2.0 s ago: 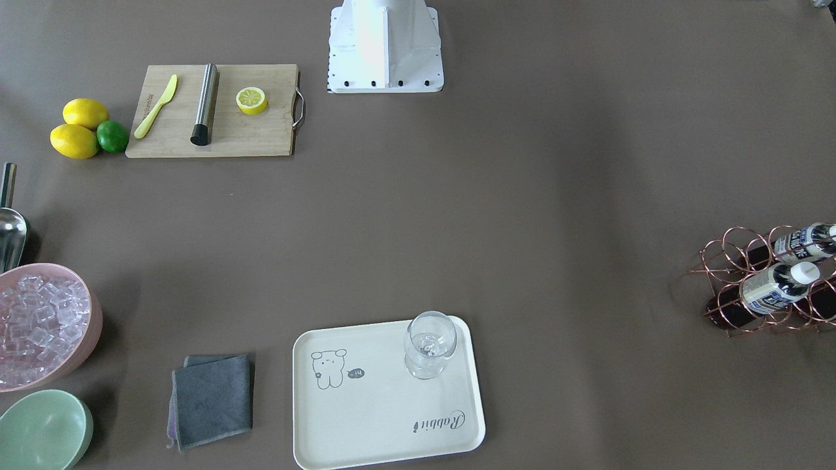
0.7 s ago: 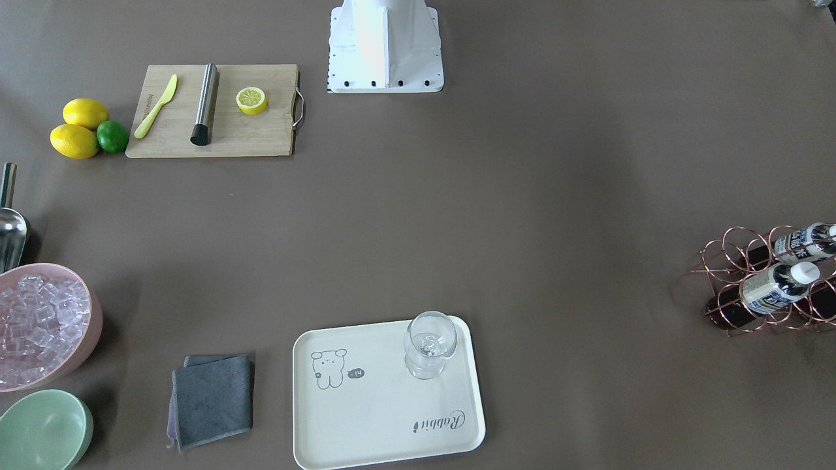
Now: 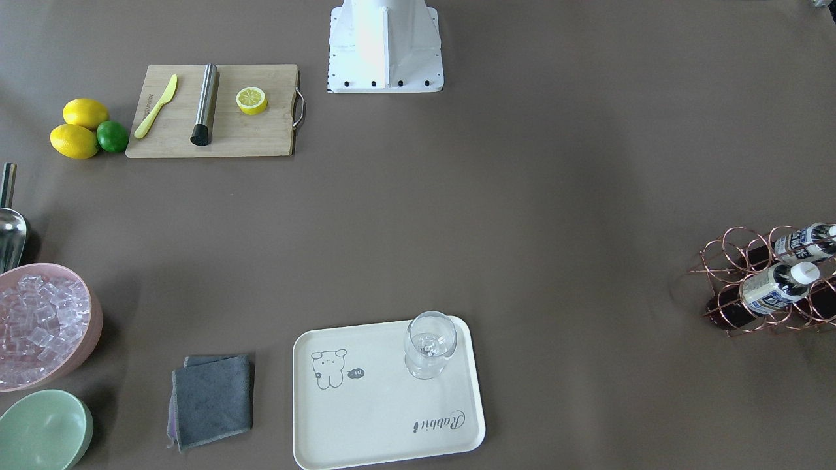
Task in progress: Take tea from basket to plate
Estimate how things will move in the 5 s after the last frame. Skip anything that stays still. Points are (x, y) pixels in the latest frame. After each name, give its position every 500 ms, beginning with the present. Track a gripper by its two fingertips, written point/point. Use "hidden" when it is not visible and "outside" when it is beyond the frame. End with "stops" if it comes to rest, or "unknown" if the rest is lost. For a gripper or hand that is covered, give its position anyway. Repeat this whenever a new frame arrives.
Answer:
copper wire basket: (777, 278) (777, 278) (777, 278) (777, 277) (777, 273) (777, 269) (768, 261) (733, 243) (678, 217) (623, 191) (560, 173)
white-capped tea bottle: (760, 295) (760, 295) (760, 295) (760, 294) (760, 291) (760, 288) (748, 284) (707, 270) (645, 246) (582, 222) (517, 202)
white-capped tea bottle: (796, 248) (796, 248) (796, 248) (795, 247) (795, 244) (794, 241) (785, 234) (748, 215) (688, 189) (628, 163) (563, 145)
white-capped tea bottle: (833, 298) (833, 298) (833, 298) (833, 297) (833, 293) (833, 289) (831, 281) (802, 263) (746, 237) (689, 212) (623, 190)
robot's left gripper: outside outside outside outside outside outside outside outside (779, 193)/(771, 180) (706, 146)/(697, 134) (629, 112)/(621, 101)
robot's right gripper: outside outside outside outside outside outside outside outside outside outside (10, 229)/outside

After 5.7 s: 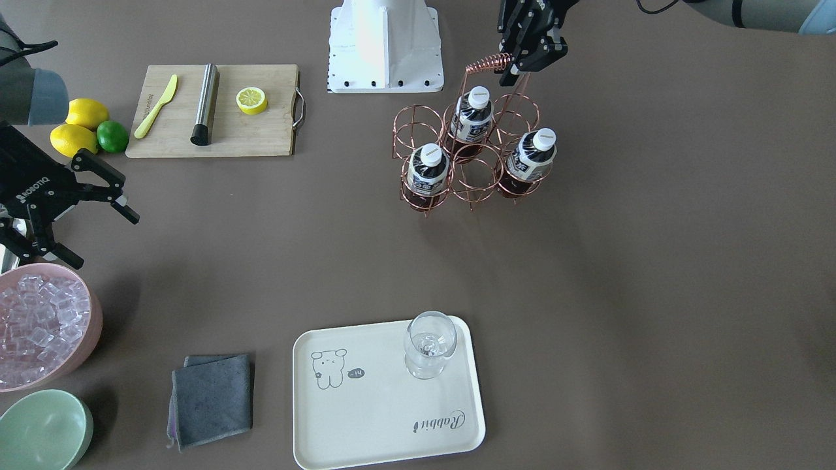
copper wire basket: (469, 150) (449, 149) (428, 148) (420, 148) stops
white-capped tea bottle: (426, 176) (404, 173) (382, 170) (373, 168) stops
white-capped tea bottle: (470, 124) (449, 124) (427, 124) (418, 124) stops
white-capped tea bottle: (528, 162) (504, 161) (480, 161) (469, 160) stops
robot's left gripper: (504, 89)/(498, 79) (457, 89)/(454, 79) (434, 90)/(431, 80) (430, 88)/(427, 79) (433, 89)/(429, 79) stops
robot's right gripper: (134, 223)/(81, 264) (190, 206)/(144, 253) (258, 185)/(219, 239) (313, 171)/(279, 222) (339, 144)/(309, 194) (370, 107)/(344, 156) (381, 104)/(356, 148) (382, 109)/(357, 151) (382, 116)/(356, 156) (385, 123)/(359, 162) (391, 127)/(365, 165)

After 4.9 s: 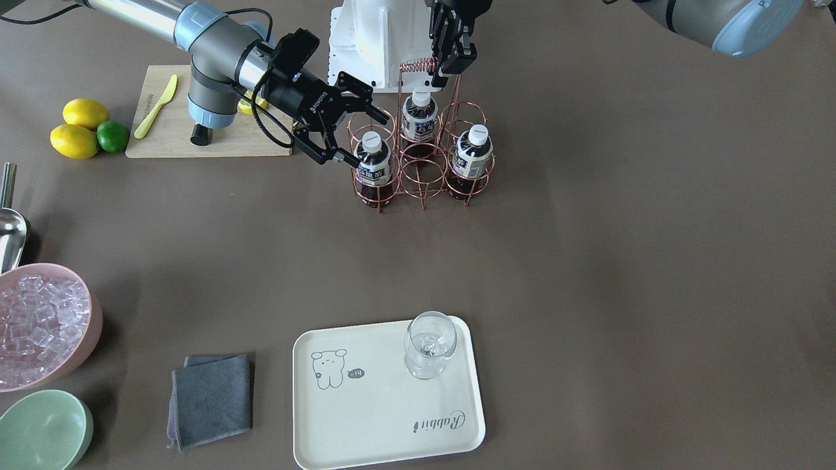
copper wire basket: (421, 148) (421, 148) (422, 149) (424, 149) (426, 150) (427, 150) (428, 150) (453, 164) (505, 185) (587, 210) (670, 235)
white-capped tea bottle: (374, 167) (374, 169) (373, 169) (371, 165) (370, 161) (364, 163) (354, 175) (339, 266) (328, 340) (326, 353) (324, 367)
white-capped tea bottle: (419, 123) (419, 124) (418, 124) (419, 125) (420, 126) (421, 127) (423, 127) (452, 141) (507, 161) (588, 183) (668, 205)
white-capped tea bottle: (470, 159) (470, 159) (470, 159) (472, 160) (473, 161) (474, 162) (475, 164) (508, 181) (568, 202) (653, 223) (737, 244)
robot's left gripper: (436, 90)/(433, 81) (437, 90)/(434, 81) (438, 90)/(435, 81) (439, 90)/(435, 81) (443, 88)/(440, 78) (447, 87)/(444, 78) (458, 92)/(454, 82) (497, 103)/(492, 93) (608, 127)/(600, 117) (710, 146)/(699, 135) (813, 176)/(800, 164)
robot's right gripper: (390, 127)/(364, 164) (388, 143)/(376, 161) (388, 143)/(378, 157) (391, 124)/(380, 139) (385, 117)/(372, 134) (371, 120)/(355, 140) (359, 160)/(341, 179) (342, 277)/(321, 296) (327, 360)/(305, 379) (325, 375)/(303, 392) (329, 371)/(308, 387)

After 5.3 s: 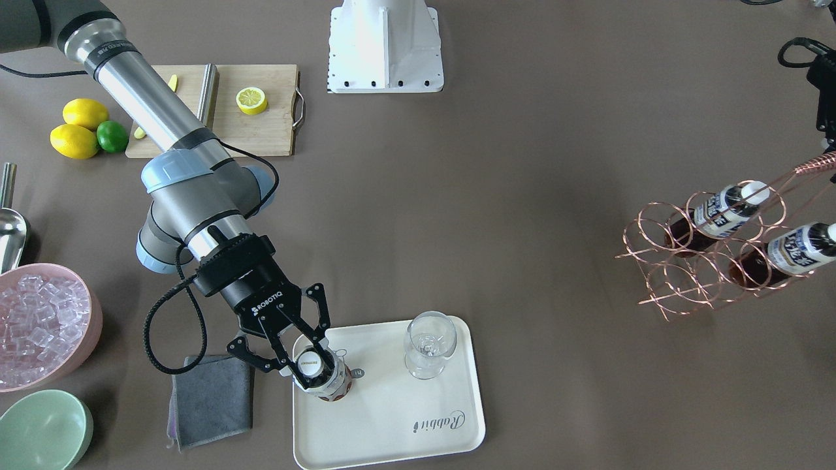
copper wire basket: (717, 249) (739, 261) (761, 272) (757, 256) (754, 251) (751, 250) (745, 247) (739, 245) (735, 249) stops
white-capped tea bottle: (715, 218) (746, 229) (777, 241) (770, 229) (764, 225) (760, 223) (755, 220) (750, 216) (745, 220) stops
white-capped tea bottle: (786, 256) (807, 275) (827, 293) (819, 280) (814, 275) (812, 272) (807, 267) (802, 263) stops
robot's right gripper: (332, 370)/(311, 386) (341, 360)/(304, 389) (349, 346)/(292, 389) (362, 313)/(300, 362) (225, 275)/(151, 311) (54, 312)/outside outside outside outside outside outside

